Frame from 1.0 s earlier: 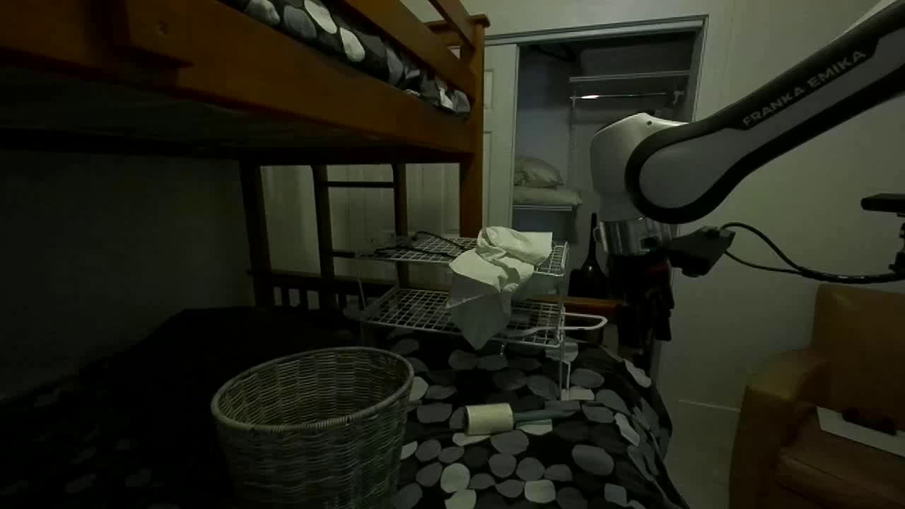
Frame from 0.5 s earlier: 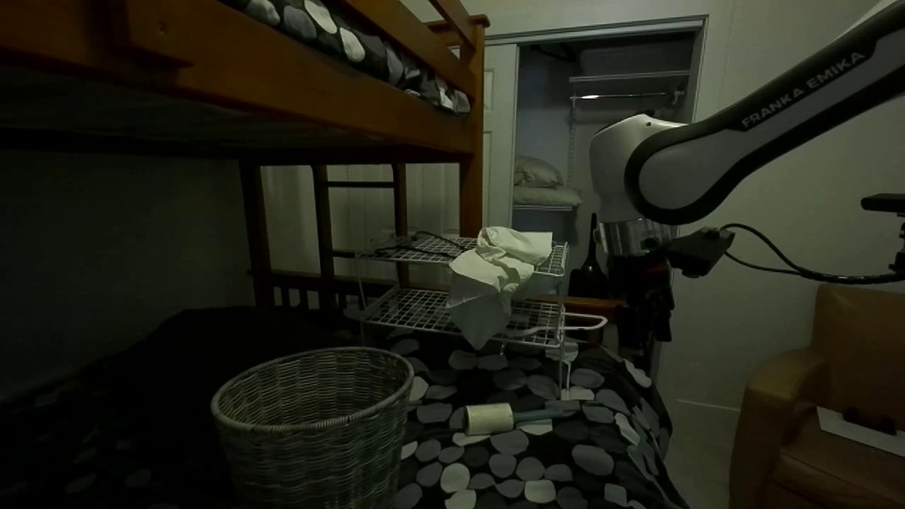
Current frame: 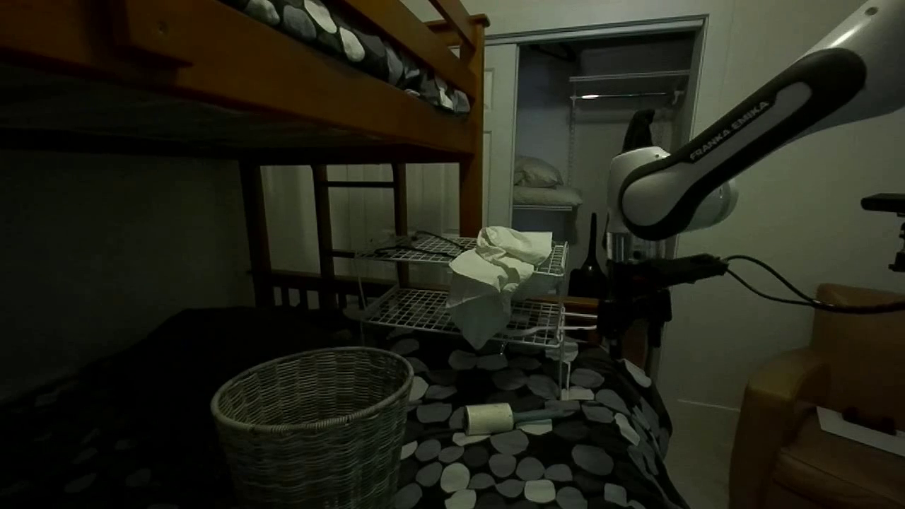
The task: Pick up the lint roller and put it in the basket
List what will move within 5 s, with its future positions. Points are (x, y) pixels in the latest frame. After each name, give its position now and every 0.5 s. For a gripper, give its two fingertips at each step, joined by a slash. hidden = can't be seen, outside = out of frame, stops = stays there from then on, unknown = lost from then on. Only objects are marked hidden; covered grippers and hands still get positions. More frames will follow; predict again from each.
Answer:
lint roller with blue handle: (506, 417) (506, 417) (506, 417) (506, 417) (506, 417) (506, 417) (506, 417) (506, 416) (504, 415) (485, 400) (467, 365)
gripper: (653, 345)/(618, 358) (611, 350)/(571, 347) (588, 362)/(548, 348) (581, 360)/(542, 344) (549, 384)/(518, 359) (547, 409)/(524, 380) (525, 412)/(510, 386) (525, 429)/(513, 409) (529, 428)/(526, 422) (494, 395)/(494, 395) (467, 360)/(467, 360)

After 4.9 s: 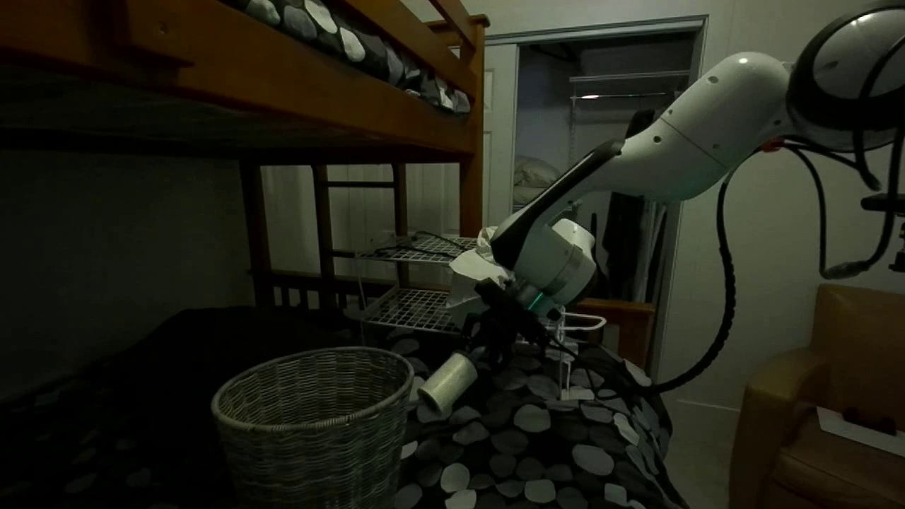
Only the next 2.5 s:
lint roller with blue handle: (458, 373) (490, 343) (437, 314) (379, 310) (353, 377) (339, 427)
gripper: (468, 366)/(468, 366) (491, 337)/(491, 337) (458, 283)/(458, 283) (382, 298)/(382, 297) (383, 344)/(364, 327) (479, 343)/(446, 315)

